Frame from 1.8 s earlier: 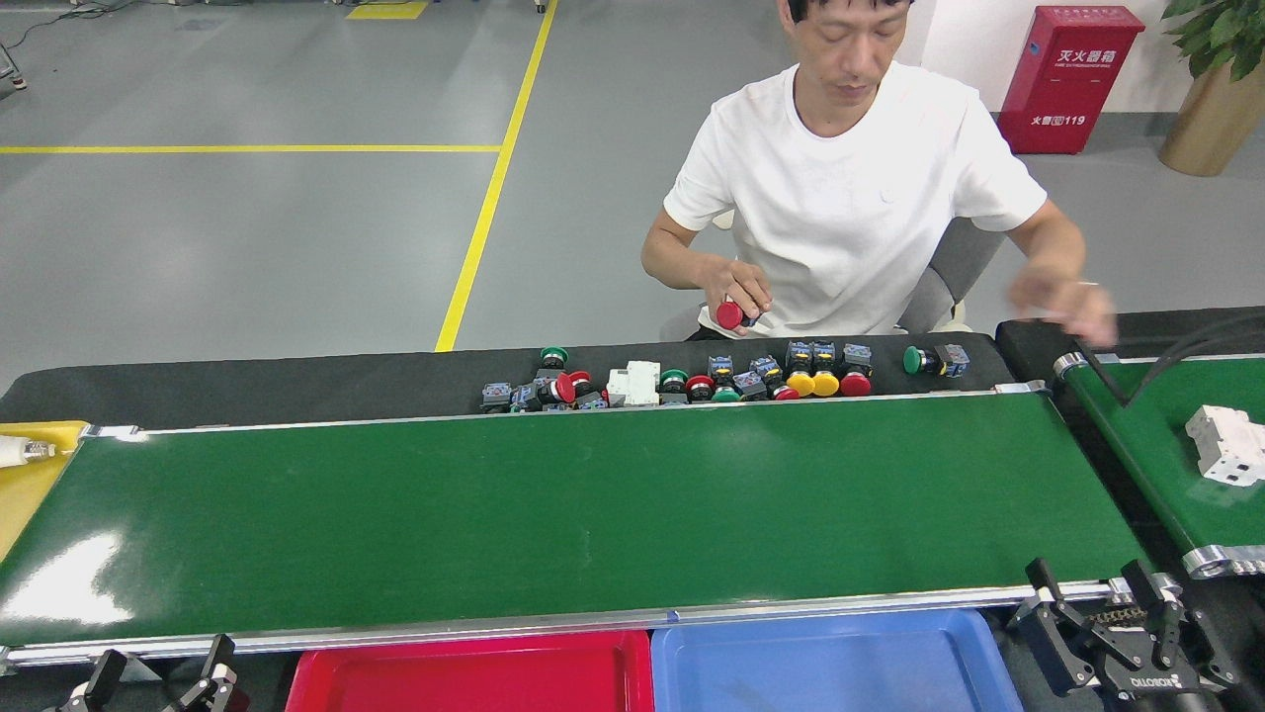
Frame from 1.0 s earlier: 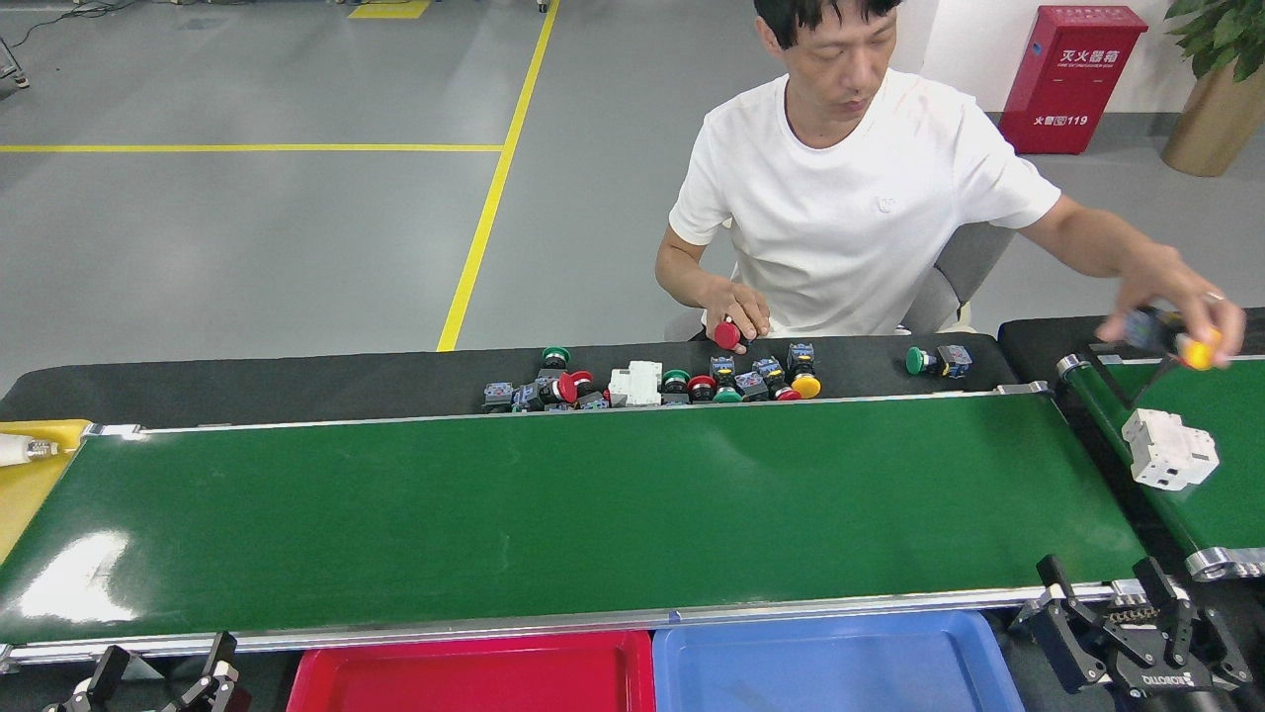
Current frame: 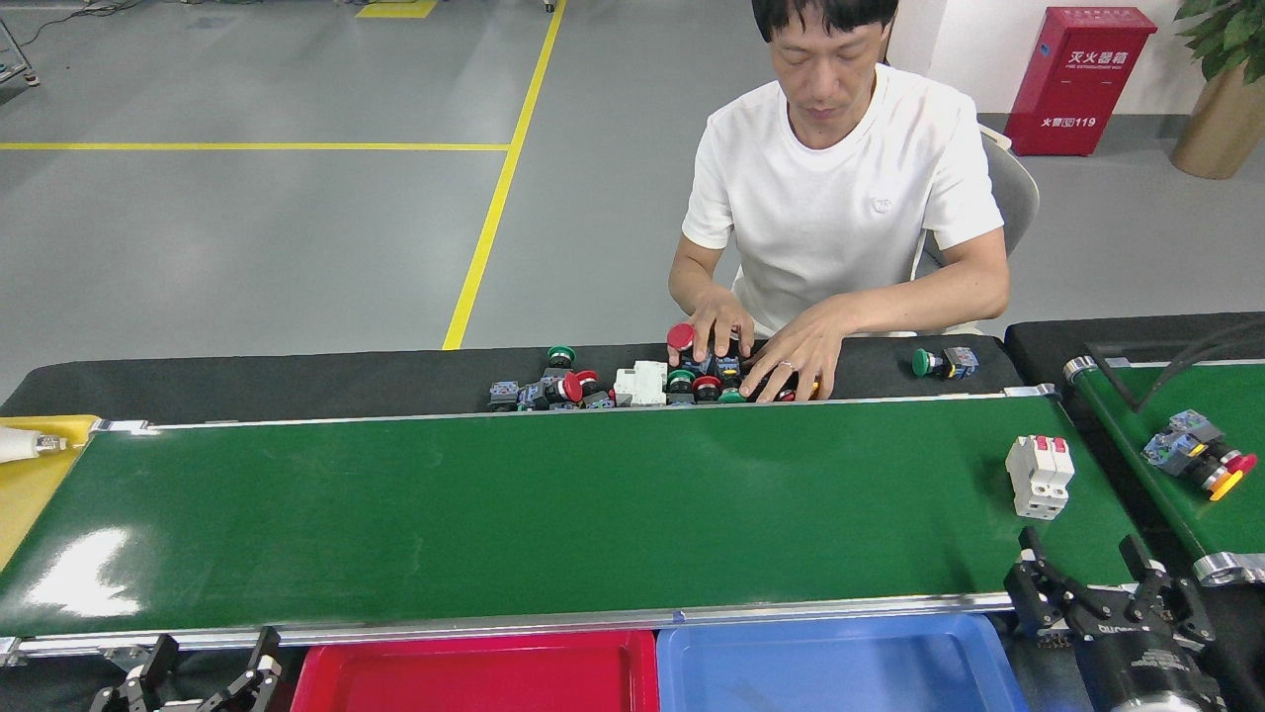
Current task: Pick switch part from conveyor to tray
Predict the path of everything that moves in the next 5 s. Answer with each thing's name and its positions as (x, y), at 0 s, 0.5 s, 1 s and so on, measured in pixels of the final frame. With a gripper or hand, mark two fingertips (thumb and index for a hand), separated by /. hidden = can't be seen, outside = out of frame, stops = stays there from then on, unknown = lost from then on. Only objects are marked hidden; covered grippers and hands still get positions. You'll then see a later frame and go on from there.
white circuit breaker: (1040, 475) (1006, 475) (970, 492) (933, 588) (909, 679) (900, 691) (904, 692) (906, 693) (907, 694) hidden (915, 694)
white circuit breaker: (640, 386) (651, 386) (651, 386) (623, 386) (614, 386) (623, 386) (630, 386) (656, 386) (752, 382) (794, 370) (947, 337)
yellow push-button switch: (1190, 465) (1138, 495) (1080, 515) (1004, 502) (950, 500) (918, 507) (882, 513) (845, 514) (820, 504) (762, 535) (628, 637)
red push-button switch: (1212, 445) (1158, 473) (1100, 491) (1030, 476) (979, 474) (948, 482) (912, 489) (876, 492) (846, 492) (789, 518) (754, 635)
yellow push-button switch: (808, 374) hidden hidden (1197, 384) (1163, 388) (1164, 407) (1163, 428) (1137, 455) (1057, 501) (1013, 503) (976, 507)
red push-button switch: (781, 382) (817, 379) (933, 386) (1211, 415) (1172, 420) (1149, 429) (1097, 466) (1028, 509) (984, 512) (939, 513) (900, 516)
red push-button switch: (757, 388) (812, 375) (940, 381) (1225, 450) (1236, 500) (1217, 511) (1160, 520) (1085, 527) (1041, 528) (993, 530) (952, 535)
red push-button switch: (684, 344) (724, 355) (748, 362) (723, 352) (812, 322) (927, 294) (1081, 347) (1236, 432) (1212, 435) (1177, 437) (1101, 444)
green push-button switch: (727, 380) (762, 379) (782, 376) (759, 364) (821, 317) (911, 285) (1078, 355) (1255, 458) (1232, 448) (1186, 447) (1130, 475)
green push-button switch: (680, 388) (689, 390) (689, 391) (662, 390) (653, 390) (662, 390) (669, 390) (695, 389) (786, 379) (827, 362) (974, 328)
red push-button switch: (708, 390) (719, 390) (721, 389) (694, 388) (685, 388) (694, 388) (701, 388) (706, 388) hidden (856, 376) (999, 336)
red push-button switch: (559, 390) (568, 388) (569, 388) (542, 390) (533, 392) (542, 390) (550, 390) (556, 390) stops
red push-button switch: (593, 392) (602, 390) (602, 390) (575, 392) (567, 394) (575, 392) (583, 392) stops
green push-button switch: (532, 398) (542, 395) (542, 395) (514, 399) (506, 400) (514, 398) (521, 398) (527, 398) stops
green push-button switch: (557, 366) (568, 365) (568, 365) (539, 369) (529, 370) (539, 369) (548, 368) (554, 368) stops
green push-button switch: (502, 398) (513, 395) (514, 395) (484, 401) (476, 402) (484, 400) (492, 400) (497, 399) stops
hand on the left: (747, 348)/(721, 354) (775, 357)/(760, 368) (790, 363)/(781, 377) (766, 350)/(755, 368) (826, 295)/(830, 315) (895, 257)/(919, 305) (810, 296)/(811, 337) (692, 355)/(659, 370) (773, 341)/(757, 373) (775, 342)/(772, 365) (767, 338)/(771, 366)
hand on the right: (763, 352)/(743, 392) (796, 355)/(792, 381) (903, 366)/(924, 386) (1112, 359)/(1164, 390) (919, 279)/(928, 316) (918, 280)/(920, 307) (1037, 320)/(1079, 333) (1071, 361)/(1135, 375) (787, 348)/(772, 377) (827, 348)/(812, 387) (967, 314)/(980, 353)
robot's left gripper: (172, 645)/(267, 638) (211, 634)/(304, 629) (212, 630)/(304, 626) (163, 662)/(260, 649) (146, 667)/(245, 654) (145, 666)/(247, 656) (148, 664)/(250, 654) (152, 656)/(253, 648) (150, 649)/(252, 640) (147, 650)/(248, 639) (174, 651)/(271, 647)
robot's right gripper: (1130, 545)/(1034, 538) (1068, 485)/(989, 473) (957, 458)/(954, 458) (911, 594)/(906, 598) (970, 623)/(917, 676) (1078, 514)/(1012, 518) (1046, 575)/(962, 587) (905, 519)/(829, 534) (861, 489)/(797, 499) (793, 482)/(768, 488) (617, 636)/(581, 708)

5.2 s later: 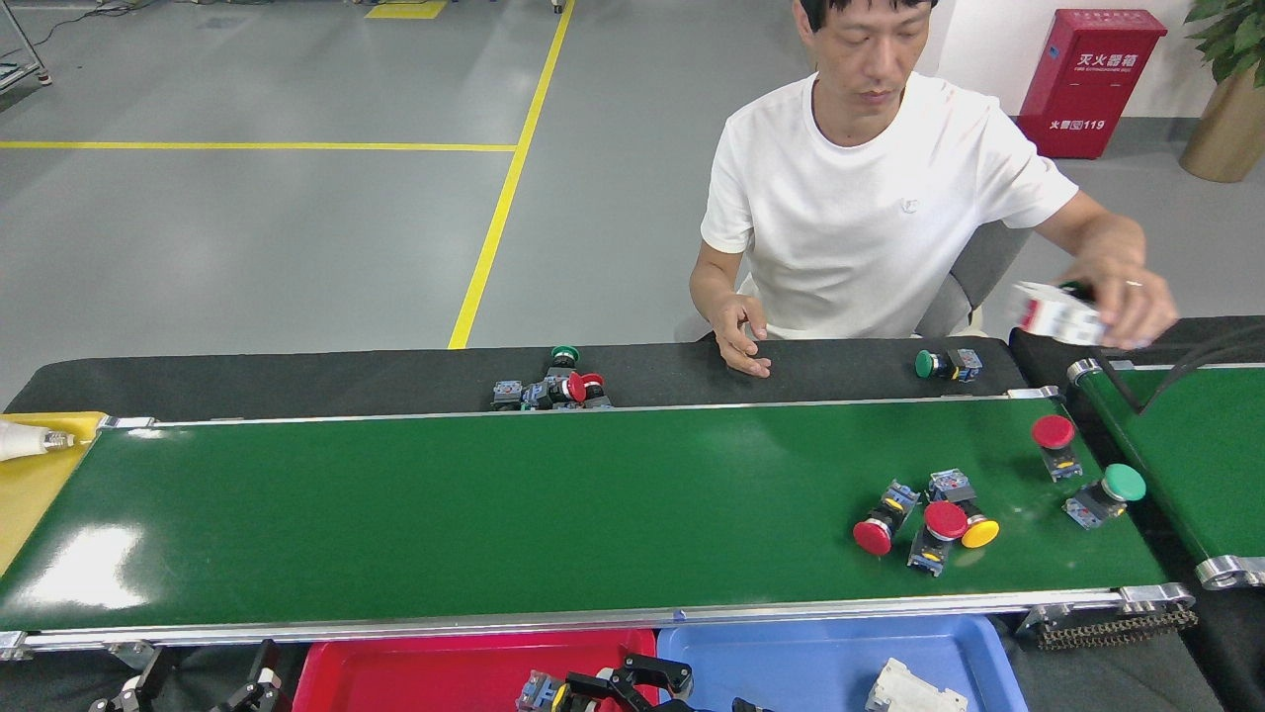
white circuit breaker: (1059, 314) (1210, 469) (1175, 471) (1076, 490) (994, 518) (948, 518) (899, 516) (855, 516) (803, 514) (763, 518) (729, 522)
yellow push-button switch: (963, 508) (911, 510) (866, 510) (824, 512) (790, 515) (742, 555) (646, 690) hidden hidden hidden hidden
red push-button switch: (885, 518) (834, 520) (786, 520) (745, 522) (702, 522) (656, 522) (607, 522) (562, 524) (513, 520) (469, 520) (395, 650)
red push-button switch: (937, 538) (885, 538) (832, 540) (788, 542) (730, 530) (685, 532) (634, 532) (586, 534) (535, 528) (495, 520) (419, 665)
red push-button switch: (1056, 447) (974, 462) (927, 463) (891, 465) (856, 469) (812, 470) (765, 469) (724, 471) (675, 471) (637, 473) (608, 473)
green push-button switch: (1105, 496) (1044, 493) (998, 493) (958, 496) (921, 503) (874, 504) (824, 502) (780, 502) (726, 502) (686, 504) (654, 506)
green push-button switch: (1083, 303) (1235, 438) (1217, 451) (1166, 459) (1092, 498) (1044, 498) (998, 494) (953, 494) (904, 493) (864, 496) (836, 502)
red push-button switch: (1107, 307) (1252, 428) (1235, 439) (1203, 449) (1163, 461) (1075, 487) (1034, 483) (991, 485) (940, 481) (904, 485) (858, 471)
red push-button switch: (563, 390) (563, 390) (558, 390) (713, 374) (801, 349) (940, 357) (1216, 418) (1159, 435) (1097, 444) (1064, 449) (1043, 462)
red push-button switch: (595, 394) (595, 394) (590, 394) (742, 386) (833, 360) (981, 360) (1252, 443) (1234, 488) (1175, 483) (1102, 508) (1078, 523)
green push-button switch: (536, 396) (536, 396) (531, 397) (706, 390) (834, 380) (982, 385) (1241, 463) (1259, 453) (1224, 457) (1192, 459) (1122, 483)
green push-button switch: (561, 366) (561, 366) (556, 368) (703, 356) (773, 350) hidden (788, 354) (831, 340) (899, 310) (1128, 289) (1253, 451)
green push-button switch: (508, 396) (508, 396) (503, 397) (684, 392) (759, 380) (776, 381) (773, 375) (821, 356) (919, 298) (1128, 256) hidden
hand on the left: (763, 334)/(769, 364) (700, 309)/(689, 330) (537, 389)/(505, 409) (693, 365)/(686, 390) (810, 330)/(784, 372) (828, 345)/(802, 381) (805, 359)/(779, 375) (843, 333)/(823, 358) (909, 276)/(921, 306) (841, 124)/(843, 105) (855, 136)/(861, 120)
hand on the right: (1071, 289)/(1105, 326) (1203, 397)/(1252, 403) (802, 289)/(798, 313) (701, 364)/(707, 395) (822, 350)/(821, 390) (953, 355)/(976, 384) (1133, 393)/(1192, 409) (859, 277)/(870, 339) (916, 264)/(899, 327) (1101, 249)/(1149, 289) (1240, 398)/(1258, 391)
robot's left gripper: (174, 653)/(272, 647) (178, 644)/(275, 636) (176, 648)/(273, 636) (177, 646)/(274, 635) (180, 635)/(277, 626) (350, 572)/(436, 599) (497, 542)/(568, 587) (530, 529)/(598, 577) (515, 509)/(564, 536) (498, 518)/(500, 519) (396, 641)/(436, 667)
robot's right gripper: (580, 678)/outside (771, 481)/(707, 524) (985, 565)/(906, 574) (905, 537)/(835, 551) (794, 508)/(778, 512) (762, 553)/(757, 556) outside (636, 660)/outside (919, 527)/(855, 543) (930, 549)/(856, 554) (885, 505)/(812, 510)

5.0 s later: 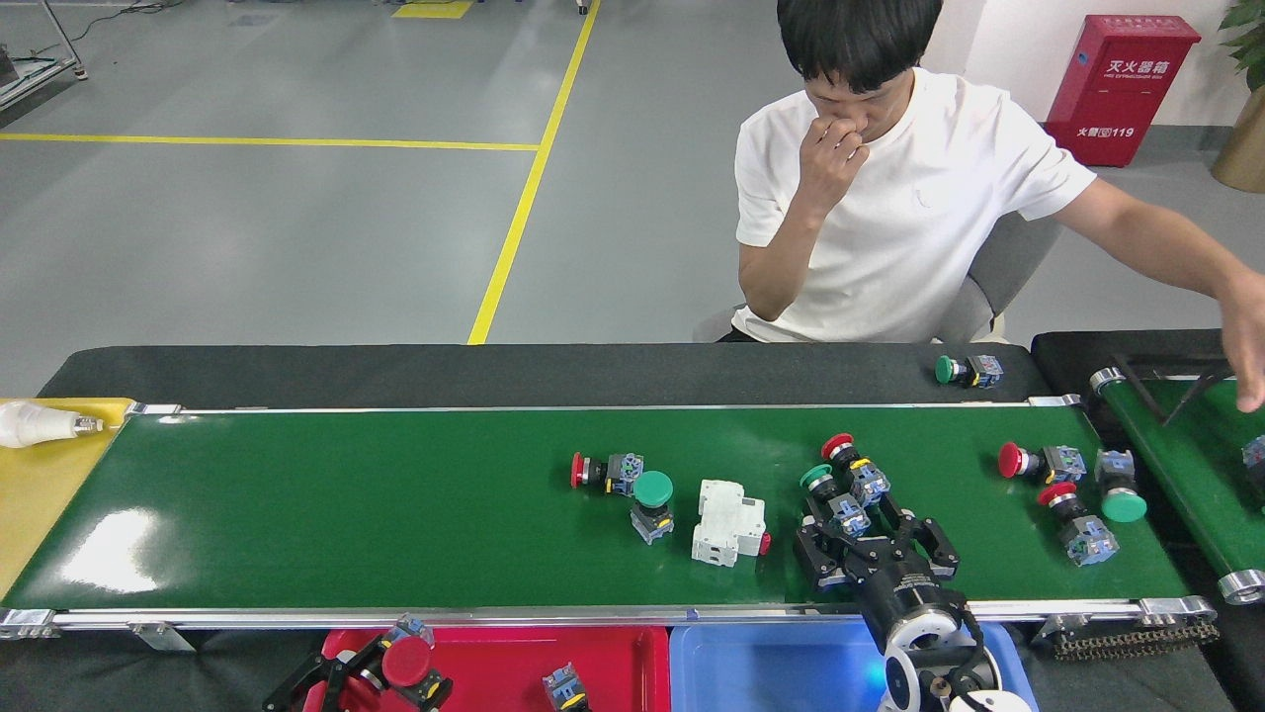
white circuit breaker: (727, 522) (694, 523) (649, 522) (598, 522) (551, 520) (511, 512) (497, 485) (469, 484) (431, 483) (391, 483) (351, 482)
red push-button switch: (391, 657) (383, 685) (379, 684) (379, 684) hidden hidden (368, 686) (372, 684) (379, 686) (411, 698) (413, 698)
red push-button switch: (415, 672) (440, 678) (462, 678) (462, 678) (457, 679) (453, 680) (453, 680) (455, 680) (461, 678) stops
red push-button switch: (607, 473) (575, 473) (535, 472) (488, 471) (440, 473) (395, 472) (371, 457) (335, 457) (300, 455) (263, 453) (224, 453)
green push-button switch: (652, 506) (617, 506) (573, 506) (523, 505) (483, 500) (455, 486) (408, 485) (394, 524) (409, 650) (371, 681) (367, 684)
green push-button switch: (834, 502) (828, 488) (812, 462) (773, 444) (678, 534) (516, 702) (558, 662) (579, 647) (641, 688) (632, 682) (632, 682)
red push-button switch: (856, 471) (840, 459) (829, 438) (805, 427) (762, 425) (712, 425) (671, 426) (636, 427) (603, 427) (567, 427) (526, 427)
red push-button switch: (1042, 463) (1014, 468) (973, 469) (925, 468) (878, 466) (828, 463) (786, 463) (748, 465) (712, 467) (674, 467) (630, 467)
red push-button switch: (1077, 524) (1047, 529) (1003, 529) (953, 528) (902, 525) (848, 524) (801, 523) (761, 526) (721, 528) (677, 528) (632, 528)
green push-button switch: (1119, 485) (1083, 495) (1044, 498) (996, 496) (947, 493) (895, 490) (849, 489) (809, 493) (771, 494) (731, 494) (689, 494)
green push-button switch: (1259, 459) (1240, 483) (1176, 492) (1063, 502) (1012, 498) (960, 494) (914, 493) (876, 497) (840, 501) (800, 502) (757, 500)
green push-button switch: hidden hidden (1243, 467) (1194, 470) (1101, 464) (1049, 463) (1004, 463) (972, 467) (937, 471) (897, 473) (856, 472)
hand on the left: (856, 136)/(862, 121) (824, 158)/(819, 143) (793, 174)/(785, 160) outside outside outside outside outside outside outside outside
hand on the right: (1247, 405)/(1263, 396) (987, 316)/(1010, 328) (897, 341)/(911, 348) (919, 335)/(927, 347) (872, 318)/(882, 338) (830, 312)/(840, 330) (806, 298)/(816, 313) (799, 299)/(814, 310) (749, 338)/(761, 346) outside outside
robot's left gripper: (391, 642)/(441, 676) (339, 626)/(422, 666) (196, 636)/(293, 632) (350, 536)/(434, 563) (389, 506)/(466, 530) (399, 488)/(473, 510) (427, 476)/(436, 478) (411, 507)/(416, 508) (426, 622)/(461, 644) (263, 615)/(351, 636) (179, 581)/(271, 583)
robot's right gripper: (885, 503)/(812, 509) (908, 484)/(834, 489) (827, 455)/(806, 458) (787, 456)/(776, 459) (715, 581)/(704, 596) (571, 696)/outside (587, 658)/(561, 706) (620, 614)/(575, 699) (753, 524)/(698, 578) (999, 543)/(918, 546) (807, 491)/(733, 504)

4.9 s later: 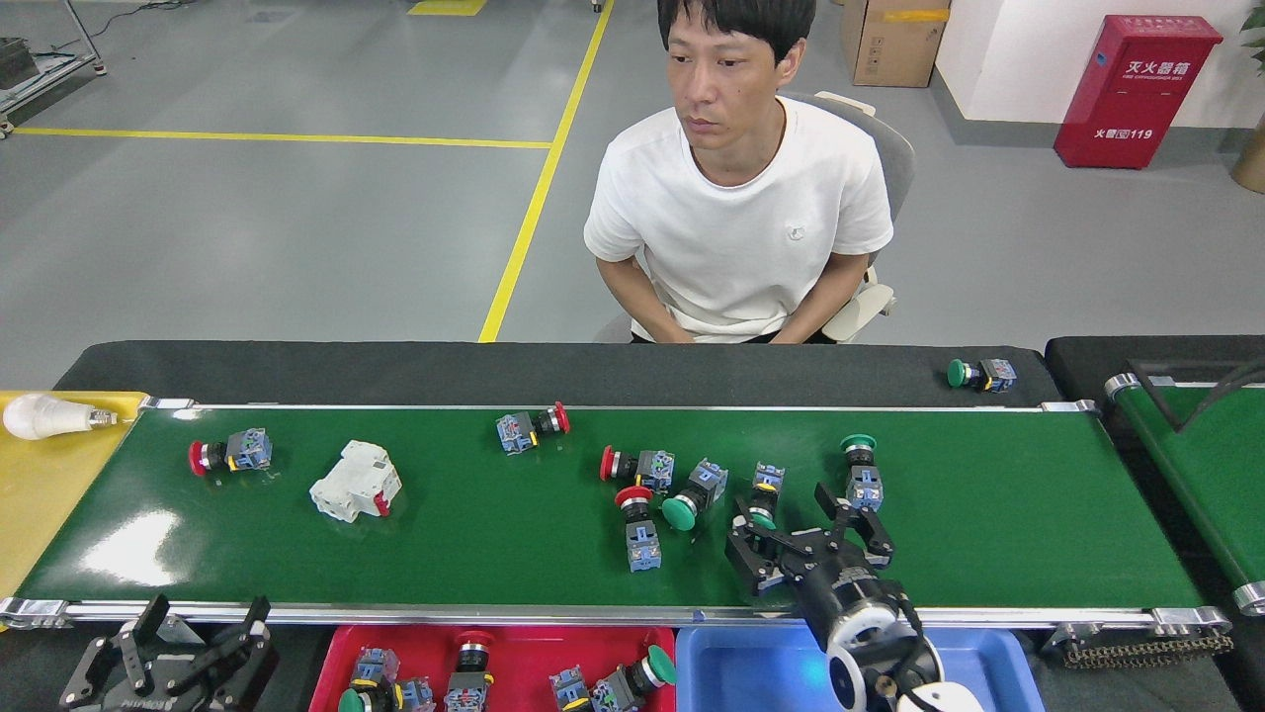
white circuit breaker: (937, 704) (931, 700) (921, 694) stops
white circuit breaker: (356, 483) (309, 478) (277, 475) (263, 481) (226, 540) (367, 579) (559, 633) hidden hidden hidden hidden
red push-button switch: (229, 453) (178, 457) (121, 466) (75, 477) (34, 495) (33, 495) (28, 498) stops
red push-button switch: (532, 427) (481, 429) (428, 432) (386, 435) (352, 435) (317, 435) (270, 438) (228, 442) (193, 440) (154, 438) (105, 443)
red push-button switch: (636, 467) (582, 467) (528, 469) (485, 471) (449, 471) (411, 472) (363, 476) (319, 480) (281, 479) (240, 479) (190, 484)
red push-button switch: (638, 528) (581, 528) (524, 529) (478, 532) (438, 532) (396, 532) (344, 537) (298, 541) (256, 539) (213, 539) (161, 546)
green push-button switch: (696, 494) (639, 493) (583, 495) (539, 496) (501, 496) (463, 498) (412, 502) (369, 505) (329, 505) (284, 504) (236, 508)
green push-button switch: (763, 500) (710, 493) (637, 569) (552, 685) (526, 662) stops
green push-button switch: (862, 473) (806, 470) (749, 467) (706, 467) (670, 471) (633, 472) (585, 474) (542, 476) (504, 477) (462, 477) (412, 480)
hand on the left: outside (623, 123)/(619, 87) (593, 119)/(581, 85) (555, 119)/(535, 83) (555, 119)/(541, 83) (620, 287)/(616, 288) outside (605, 312)/(599, 334) (608, 316)/(605, 334) outside outside
hand on the right: outside outside outside (771, 310)/(774, 329) (782, 296)/(797, 314) (783, 295)/(800, 314) (782, 288)/(798, 306) (775, 281)/(789, 294) (781, 280)/(794, 294) outside outside
robot's left gripper: (173, 597)/(266, 599) (230, 499)/(311, 500) (241, 481)/(318, 479) (281, 457)/(297, 457) (238, 522)/(257, 524) (366, 596)/(384, 607) (678, 695)/outside (740, 710)/outside (421, 541)/(497, 590) (117, 643)/(216, 644) (90, 592)/(186, 585)
robot's right gripper: (815, 491)/(741, 503) (715, 490)/(711, 491) (642, 570)/(638, 573) (606, 637)/outside (839, 485)/(778, 517) (1081, 574)/(1002, 571) (1097, 586)/(1016, 583) stops

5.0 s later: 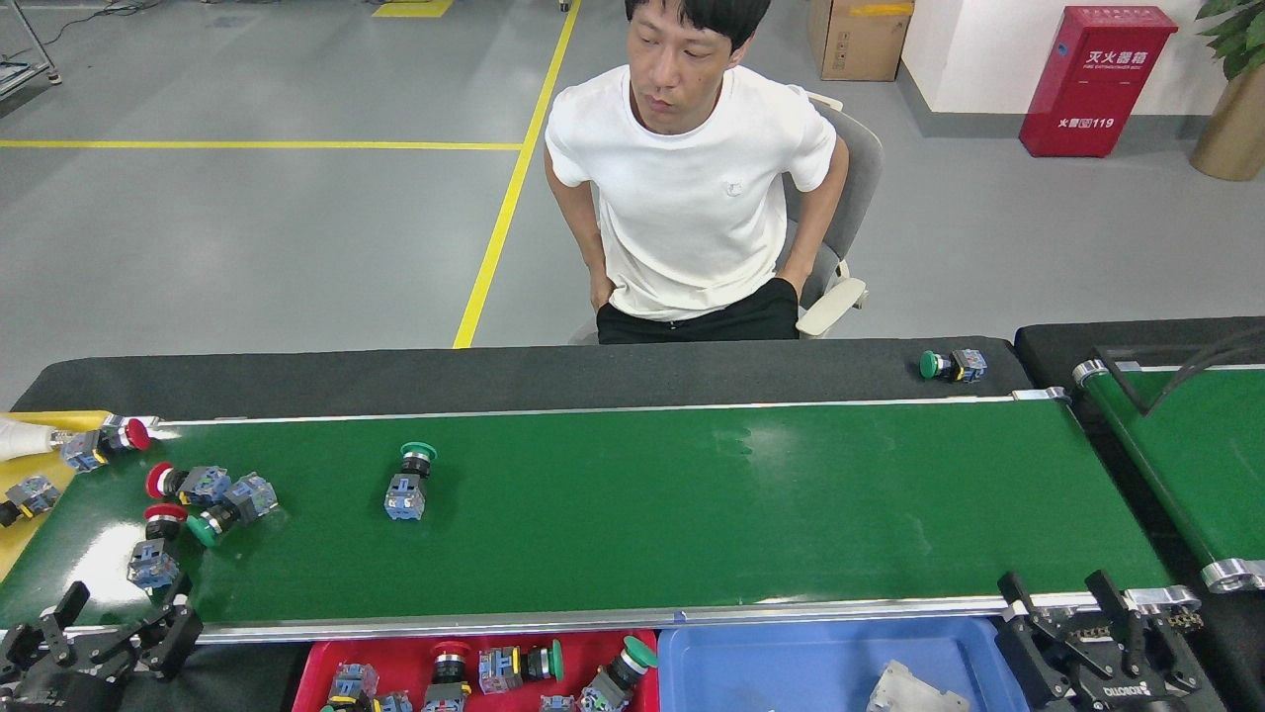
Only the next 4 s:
red push-button switch: (449, 680) (441, 682) (437, 682) (443, 682) (445, 682) (443, 682) (432, 686) (425, 691) (436, 687)
green push-button switch: (350, 692) (342, 696) (338, 698) (344, 694) (346, 694) (344, 694) (333, 700) (326, 703) (338, 698)
red push-button switch: (103, 443) (48, 453) (24, 453) (37, 445) (39, 445) (34, 447) (17, 456) (10, 472) (21, 455)
red push-button switch: (188, 485) (131, 491) (87, 496) (61, 495) (22, 507) (10, 529) hidden hidden hidden
red push-button switch: (158, 546) (104, 544) (127, 544) (237, 632) (426, 698) hidden hidden hidden hidden
green push-button switch: (233, 508) (197, 494) (186, 488) (151, 485) (110, 486) (61, 492) (11, 507) hidden hidden
green push-button switch: (520, 665) (512, 667) (508, 668) (515, 667) (518, 667) (514, 668) (505, 672) (496, 676) (508, 672)
green push-button switch: (409, 481) (352, 487) (306, 490) (277, 489) (234, 489) (189, 492) (126, 505) (67, 517) (40, 506)
hand on the left: outside (537, 282)/(518, 294) (660, 311)/(652, 330) (678, 327)/(669, 341) (667, 330)/(661, 344) (658, 328)/(654, 344) outside outside (611, 338)/(605, 348)
hand on the right: outside (763, 280)/(777, 294) (678, 311)/(684, 336) (693, 330)/(699, 341) (703, 336)/(713, 344) (698, 336)/(710, 344) (679, 331)/(697, 340) (661, 333)/(679, 342) (645, 330)/(663, 341)
robot's left gripper: (90, 590)/(185, 583) (98, 535)/(148, 530) (141, 534)/(149, 533) (257, 631)/(270, 635) (404, 684)/outside (266, 638)/(351, 674) (90, 699)/(189, 697) (52, 695)/(157, 682) (122, 665)/(224, 651)
robot's right gripper: (1096, 579)/(1014, 578) (1092, 578)/(1011, 579) (1090, 577)/(1009, 579) (1101, 579)/(1019, 579) (1101, 579)/(1019, 579) (1114, 564)/(1029, 568) (1121, 557)/(1036, 568) (1094, 544)/(1013, 553) (1137, 565)/(1051, 571)

